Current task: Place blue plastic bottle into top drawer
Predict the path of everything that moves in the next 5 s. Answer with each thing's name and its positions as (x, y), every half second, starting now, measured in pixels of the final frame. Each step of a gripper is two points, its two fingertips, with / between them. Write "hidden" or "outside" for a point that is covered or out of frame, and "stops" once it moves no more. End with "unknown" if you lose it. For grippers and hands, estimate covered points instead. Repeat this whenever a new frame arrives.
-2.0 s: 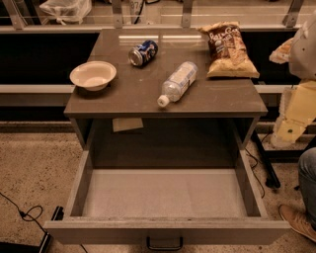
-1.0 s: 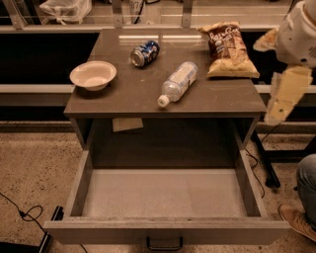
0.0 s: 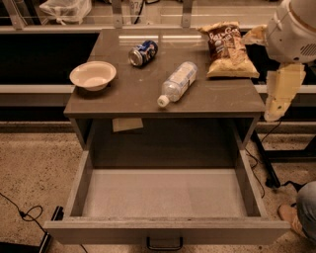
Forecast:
robot gripper: (242, 41)/(270, 119) (226, 36)/(269, 108) (210, 32)/(267, 97) (208, 33)/(267, 96) (202, 41)/(270, 92) (196, 49)/(271, 87) (195, 50)/(271, 85) (189, 43)/(262, 79) (181, 47)/(249, 82) (173, 53)/(238, 86) (167, 55)/(231, 86)

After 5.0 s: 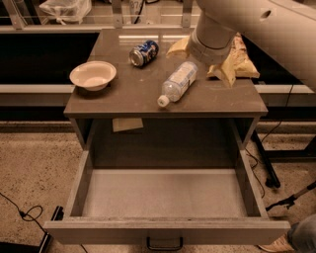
clear plastic bottle with blue label: (179, 83) (179, 83) (179, 83) (179, 83) (179, 83) (183, 83) (188, 83) (204, 76) (204, 87) (197, 103) (194, 110)
robot gripper: (167, 55)/(231, 86) (164, 56)/(227, 86) (159, 61)/(222, 86) (159, 65)/(217, 87) (164, 69)/(213, 88) (172, 70)/(208, 86) (179, 72)/(202, 85) (195, 65)/(221, 79) (194, 75)/(222, 93) (187, 89)/(214, 111) (185, 94)/(210, 119)

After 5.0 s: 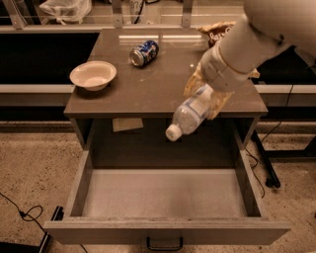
clear plastic bottle with blue label: (194, 110) (182, 144) (176, 158) (176, 163) (175, 170) (176, 176) (178, 181) (182, 179) (186, 176) (189, 178) (190, 178)
robot gripper: (185, 94)/(210, 119) (176, 130)/(199, 153) (171, 145)/(192, 169) (172, 149)/(190, 175) (171, 156)/(187, 181) (174, 162)/(187, 188) (177, 168)/(188, 193) (181, 166)/(192, 190) (186, 165)/(197, 187) (184, 151)/(200, 191) (188, 133)/(209, 191)

